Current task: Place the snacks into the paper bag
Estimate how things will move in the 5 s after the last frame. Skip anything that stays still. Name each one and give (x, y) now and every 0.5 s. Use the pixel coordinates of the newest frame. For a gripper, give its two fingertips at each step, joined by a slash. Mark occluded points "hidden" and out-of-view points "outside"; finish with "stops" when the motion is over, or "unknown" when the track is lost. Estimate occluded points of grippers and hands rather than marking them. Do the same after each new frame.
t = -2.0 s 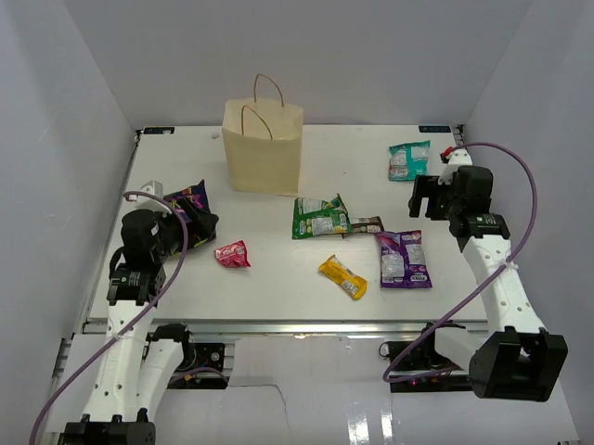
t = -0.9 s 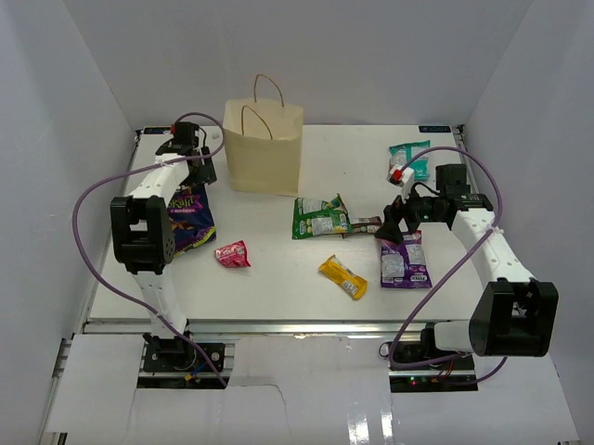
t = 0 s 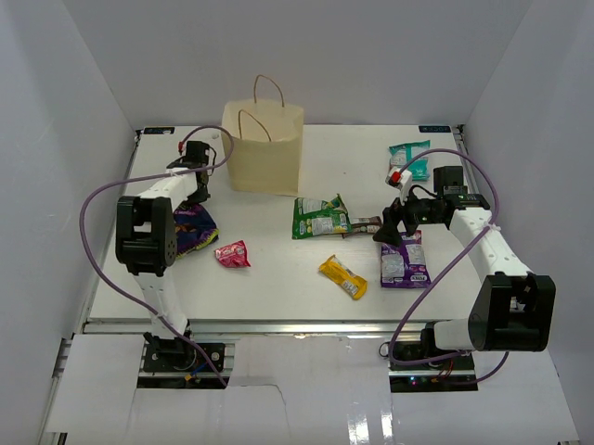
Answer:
large dark purple candy bag: (188, 224) (173, 226) (191, 218) (200, 220) (200, 220) (199, 220) (195, 220) (176, 182) (173, 104) (204, 61) (227, 67)
robot's left gripper: (187, 203)/(193, 202) (165, 200)/(167, 198) (155, 161)/(156, 160) (158, 171)/(181, 158) (172, 218)/(199, 206) (174, 231)/(193, 215) (183, 226)/(186, 222) (163, 189)/(167, 186) (160, 102)/(165, 101) (202, 58)/(208, 59) (219, 64)/(224, 67)

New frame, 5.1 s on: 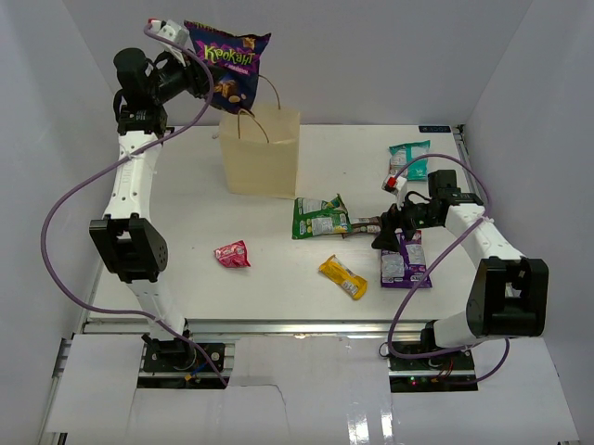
large dark purple candy bag: (229, 68) (237, 88) (244, 97) (262, 103) hidden (266, 155) stops
green snack bag: (320, 218) (320, 218) (320, 218) (320, 218) (320, 218) (320, 218) (319, 220) (315, 236) (317, 226) (315, 178) (308, 100)
robot's left gripper: (220, 65)/(225, 68) (227, 85)/(232, 89) (232, 91)/(236, 95) (250, 102)/(254, 106) (238, 80)/(253, 96) (215, 124)/(237, 135) (210, 238)/(230, 227) (215, 263)/(231, 247) stops
robot's right gripper: (372, 245)/(384, 228) (372, 245)/(383, 228) (372, 246)/(383, 229) (372, 246)/(383, 229) (372, 247)/(383, 230) (364, 235)/(378, 220) (324, 202)/(345, 193) (324, 229)/(329, 226) (325, 210)/(325, 210) (323, 170)/(323, 169) (327, 89)/(327, 89)

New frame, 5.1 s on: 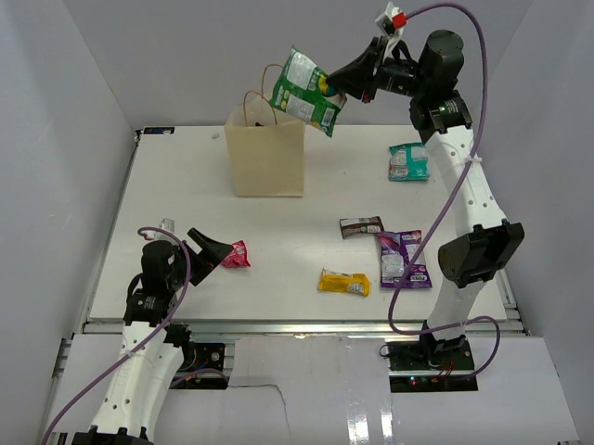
green snack bag: (307, 92) (289, 68) (277, 103) (280, 121) hidden hidden hidden hidden hidden hidden hidden
small red snack packet: (233, 255) (233, 255) (233, 255) (233, 255) (233, 255) (233, 255) (232, 254) (228, 242) (222, 149) (235, 78) (257, 78)
robot's left gripper: (215, 263)/(231, 246) (216, 263)/(232, 247) (219, 264)/(235, 249) (221, 264)/(237, 249) (220, 265)/(236, 250) (211, 263)/(230, 242) (230, 273)/(248, 258) (231, 261)/(232, 260) (226, 181)/(226, 180) (243, 84)/(244, 84) (256, 94)/(257, 94)
robot's right gripper: (326, 77)/(327, 77) (301, 61)/(301, 61) (287, 88)/(287, 88) (287, 106)/(288, 105) (270, 138)/(274, 116) (294, 119)/(313, 95) (363, 184)/(383, 166) (365, 216)/(381, 194) (365, 218)/(381, 196) (366, 219)/(382, 196) (367, 225)/(382, 202)

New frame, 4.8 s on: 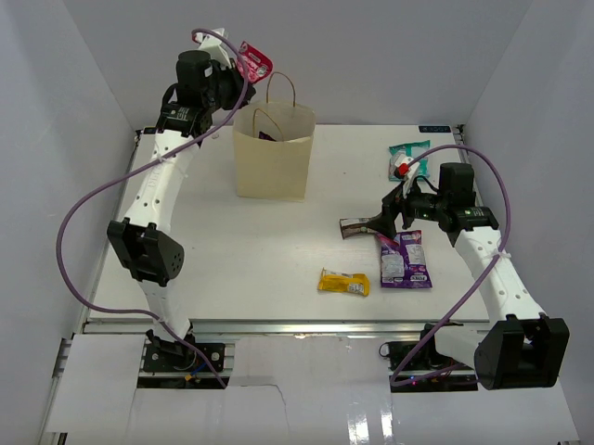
small red snack packet: (252, 64) (265, 103) hidden hidden hidden hidden hidden hidden hidden hidden hidden
brown snack bar: (361, 226) (361, 226) (361, 226) (361, 226) (355, 206) (317, 106) hidden hidden hidden hidden hidden
yellow snack bar: (343, 283) (343, 283) (343, 283) (343, 283) (343, 283) (343, 283) (343, 283) (343, 283) (343, 284) (337, 270) (323, 134)
robot's left gripper: (253, 89)/(254, 89) (255, 108)/(262, 108) (227, 106)/(252, 104) (206, 227)/(230, 221) (216, 255)/(233, 243) (245, 265)/(261, 255) (272, 280)/(292, 276) (325, 259)/(337, 284) (349, 278)/(350, 292) (346, 277)/(347, 280) (328, 133)/(328, 135)
robot's right gripper: (366, 223)/(382, 200) (367, 225)/(383, 202) (373, 249)/(381, 224) (366, 241)/(367, 214) (362, 225)/(362, 223) (317, 110)/(318, 108) (277, 122)/(295, 108) (362, 193)/(373, 166) (394, 241)/(406, 219) (396, 230)/(407, 210) (397, 230)/(409, 210)

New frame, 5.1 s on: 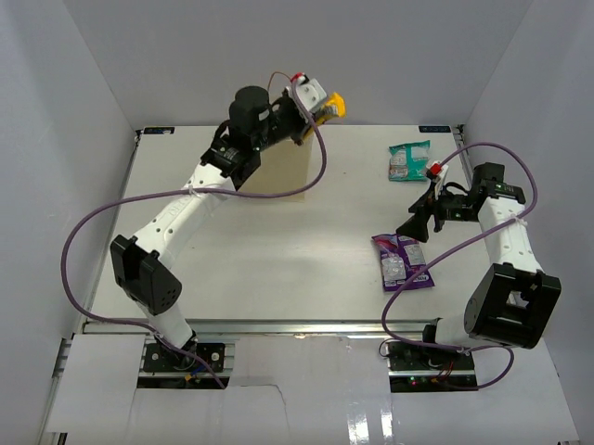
yellow snack bar: (321, 116) (305, 101) hidden hidden hidden hidden hidden hidden hidden hidden hidden
purple and white snack pouch: (403, 261) (403, 261) (403, 261) (401, 260) (387, 204) (294, 95) (275, 132) (278, 138) stops
teal snack pouch: (409, 161) (409, 161) (409, 161) (409, 161) (409, 161) (409, 161) (409, 161) (409, 161) (409, 161) (398, 161) (394, 164)
robot's left gripper: (323, 111)/(324, 112) (303, 94)/(304, 95) (280, 80)/(304, 100) (228, 167)/(256, 181) (228, 238)/(248, 241) (235, 252)/(253, 250) (233, 256)/(251, 253) (234, 255)/(252, 253) stops
robot's right gripper: (396, 230)/(408, 211) (397, 239)/(410, 221) (406, 243)/(431, 233) (402, 256)/(412, 254) (390, 205)/(391, 204) (304, 83)/(306, 81) (277, 137)/(293, 112) (390, 106)/(420, 99) (414, 163)/(439, 166) (403, 162)/(416, 164) (404, 163)/(405, 163)

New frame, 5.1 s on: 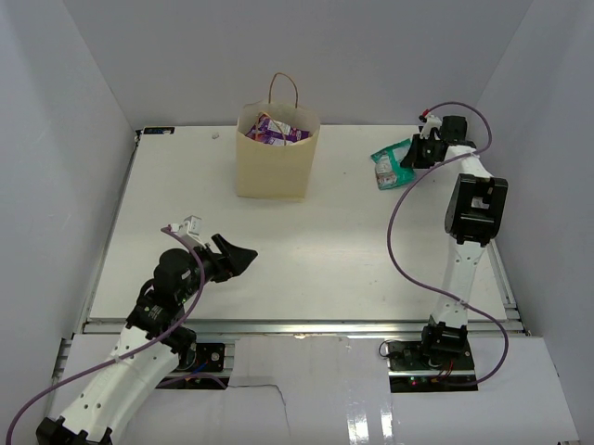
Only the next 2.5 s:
teal snack pouch: (394, 164) (351, 91) (280, 107) (276, 129) hidden hidden
robot's left gripper: (238, 256)/(256, 251) (236, 254)/(253, 250) (234, 252)/(251, 249) (232, 253)/(250, 249) (210, 233)/(234, 232) (205, 234)/(231, 235)
robot's right gripper: (402, 164)/(402, 164) (365, 90)/(366, 90) (286, 103)/(286, 102) (282, 149)/(288, 131) (337, 126)/(363, 104) (411, 209)/(445, 200)

